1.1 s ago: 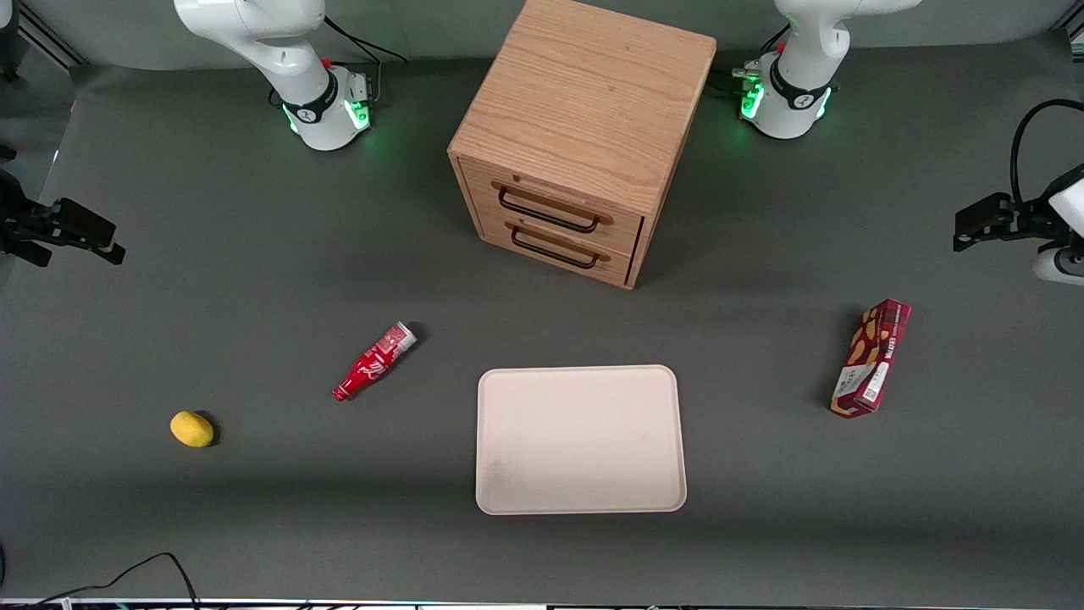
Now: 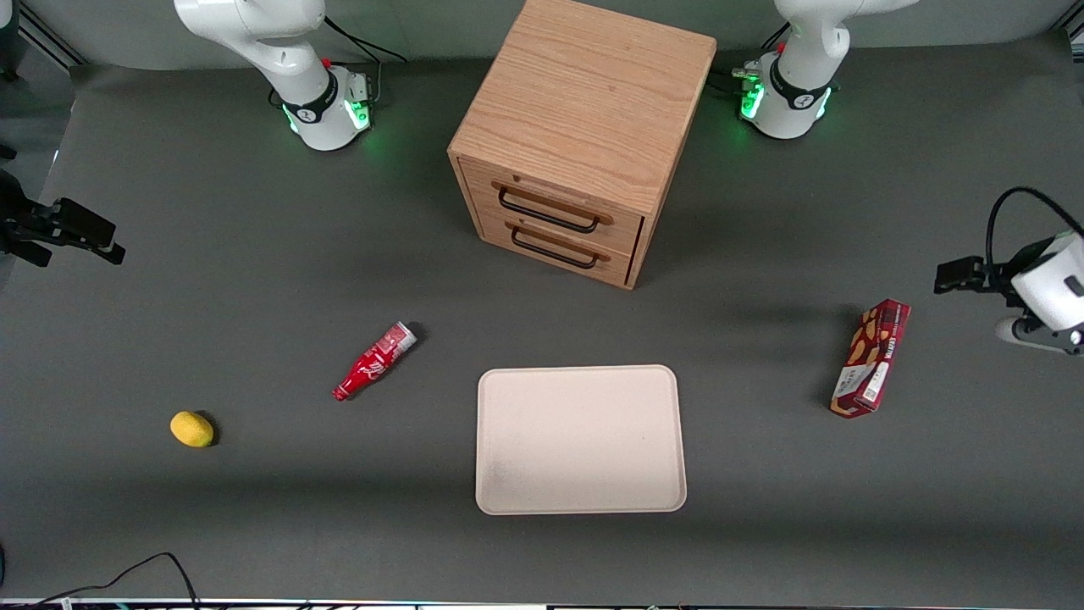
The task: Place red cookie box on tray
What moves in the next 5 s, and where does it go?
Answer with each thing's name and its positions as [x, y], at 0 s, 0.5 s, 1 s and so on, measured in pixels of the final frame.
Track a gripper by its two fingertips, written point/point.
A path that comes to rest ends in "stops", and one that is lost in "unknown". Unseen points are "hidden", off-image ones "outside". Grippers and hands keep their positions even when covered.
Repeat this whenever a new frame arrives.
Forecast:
red cookie box: [869, 359] [869, 359] [869, 359] [869, 359] [869, 359] [872, 358] [887, 345] [929, 301] [897, 288] [728, 335] [648, 396]
gripper: [938, 288]/[1005, 300] [901, 313]/[958, 323] [871, 338]/[922, 354] [853, 354]/[900, 371] [859, 359]/[888, 369] [870, 364]/[874, 366] [886, 352]/[890, 353] [957, 291]/[962, 292] [913, 292]/[918, 294] [710, 347]/[714, 347] [645, 409]/[649, 409]

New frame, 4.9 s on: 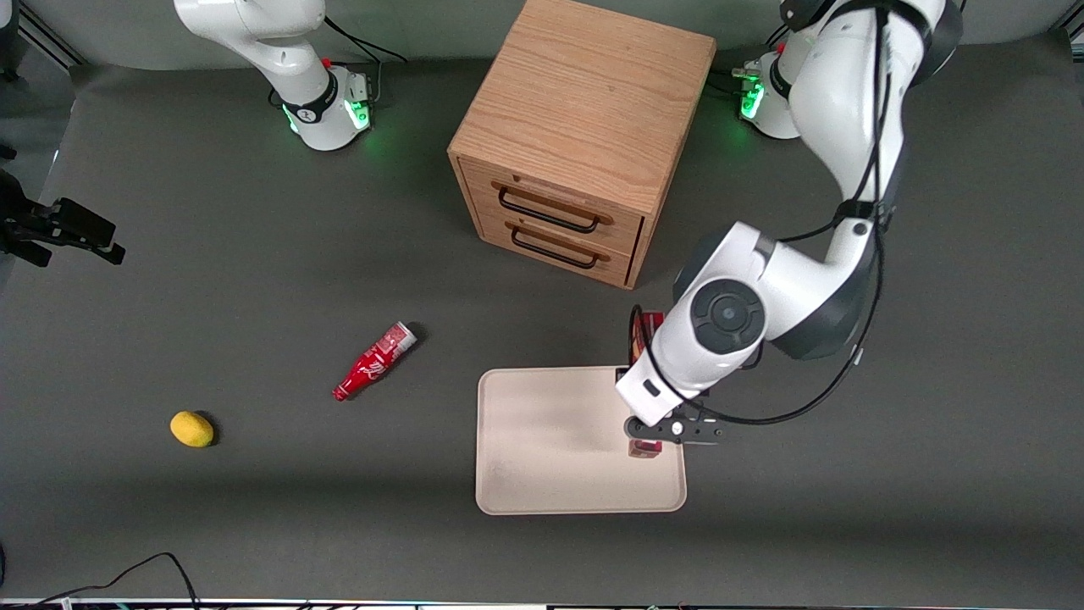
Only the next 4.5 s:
red cookie box: [649, 383] [647, 425] [651, 434] stops
gripper: [647, 393]/[651, 393] [648, 433]/[652, 433] [654, 446]/[657, 446] [645, 448]/[668, 449] [632, 447]/[681, 448] [639, 432]/[690, 431] [696, 381]/[757, 385] [829, 323]/[898, 332] [949, 259]/[1025, 266] [971, 243]/[1046, 252]

